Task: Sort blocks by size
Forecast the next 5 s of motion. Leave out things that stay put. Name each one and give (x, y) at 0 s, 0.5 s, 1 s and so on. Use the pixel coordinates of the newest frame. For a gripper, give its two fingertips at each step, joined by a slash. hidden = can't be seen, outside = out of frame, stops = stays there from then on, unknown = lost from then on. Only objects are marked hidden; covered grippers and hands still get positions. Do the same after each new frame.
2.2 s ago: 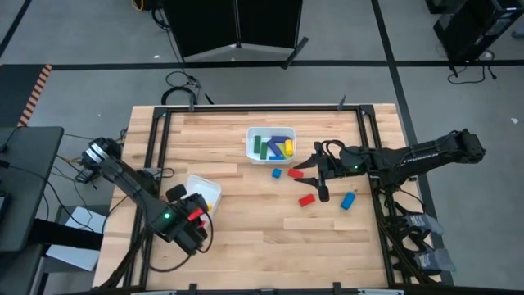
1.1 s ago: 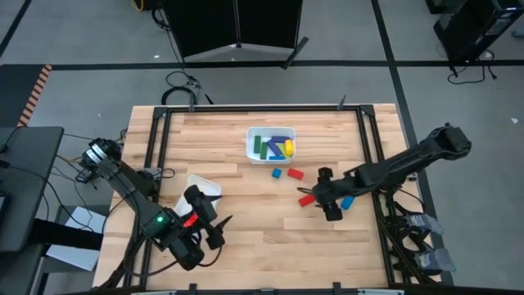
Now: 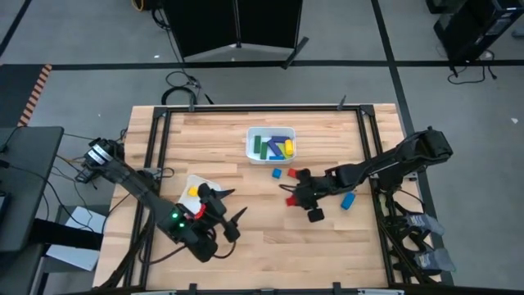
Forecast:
red rectangular block: (294, 200) (270, 156) (278, 150) (271, 152) stops
robot's left gripper: (235, 190)/(247, 207) (248, 184)/(260, 199) (257, 183)/(269, 196) (266, 180)/(277, 193) (279, 181)/(289, 194) (271, 175)/(283, 185) (270, 171)/(281, 180) (272, 173)/(284, 181) (272, 171)/(284, 179) (272, 170)/(284, 176) (273, 170)/(279, 173)
robot's right gripper: (295, 206)/(293, 199) (271, 161)/(271, 152) (278, 146)/(279, 134) (279, 144)/(279, 130) (302, 146)/(302, 129) (305, 151)/(305, 134) stops

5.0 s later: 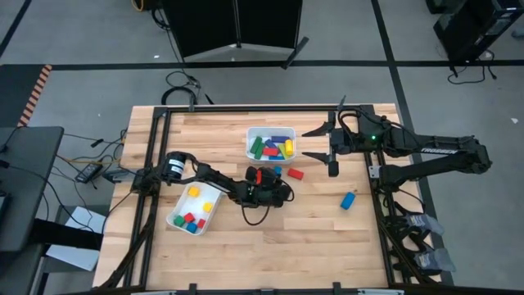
small blue cube: (277, 170) (280, 181) hidden hidden hidden hidden hidden hidden hidden hidden hidden
red rectangular block: (296, 174) (296, 174) (296, 174) (296, 174) (296, 174) (296, 174) (296, 174) (295, 177) (287, 169) (273, 151) (265, 155)
robot's left gripper: (273, 170)/(279, 173) (275, 177)/(281, 180) (269, 191)/(273, 198) (206, 196)/(211, 202) (194, 197)/(202, 206) (202, 197)/(213, 213) (213, 196)/(224, 212) (214, 194)/(226, 210) (215, 194)/(227, 209) (220, 193)/(232, 208) (227, 199)/(239, 214)
robot's right gripper: (303, 153)/(302, 136) (303, 154)/(302, 137) (303, 159)/(302, 143) (293, 185)/(290, 170) (299, 185)/(298, 170) (300, 181)/(303, 169) (299, 181)/(302, 170) (296, 182)/(299, 175) (288, 185)/(289, 178) (274, 147)/(278, 139) (282, 144)/(289, 132)

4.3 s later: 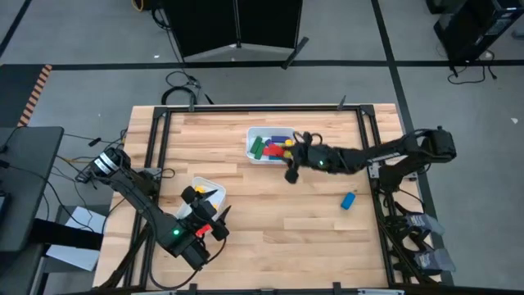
red rectangular block: (276, 150) (268, 153) (260, 157) stops
long blue block: (348, 201) (348, 201) (348, 201) hidden hidden hidden hidden hidden (269, 157) (271, 146) (261, 144)
robot's left gripper: (218, 190)/(231, 206) (221, 196)/(234, 211) (248, 197)/(258, 215) (274, 181)/(281, 200) (278, 178)/(286, 197) (279, 178)/(286, 197) (278, 179)/(284, 195) (269, 173)/(276, 185) (258, 183)/(264, 197) (249, 193)/(256, 208) (253, 197)/(257, 208)
robot's right gripper: (277, 156)/(280, 149) (273, 146)/(280, 134) (302, 169)/(306, 156) (336, 205)/(333, 191) (350, 209)/(345, 195) (352, 210)/(343, 197) (348, 209)/(344, 202) (331, 208)/(328, 202) (269, 176)/(268, 169) (266, 142)/(267, 132) (274, 147)/(275, 137)

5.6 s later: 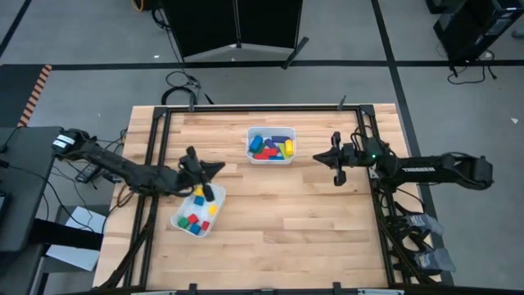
robot's left gripper: (226, 164)/(226, 165) (216, 166)/(216, 166) (215, 170)/(215, 170) (208, 170)/(208, 170) (203, 176)/(203, 176) stops
robot's right gripper: (313, 157)/(313, 157) (317, 156)/(317, 156) (324, 154)/(324, 154) (328, 153)/(328, 153) (326, 156)/(326, 156) stops

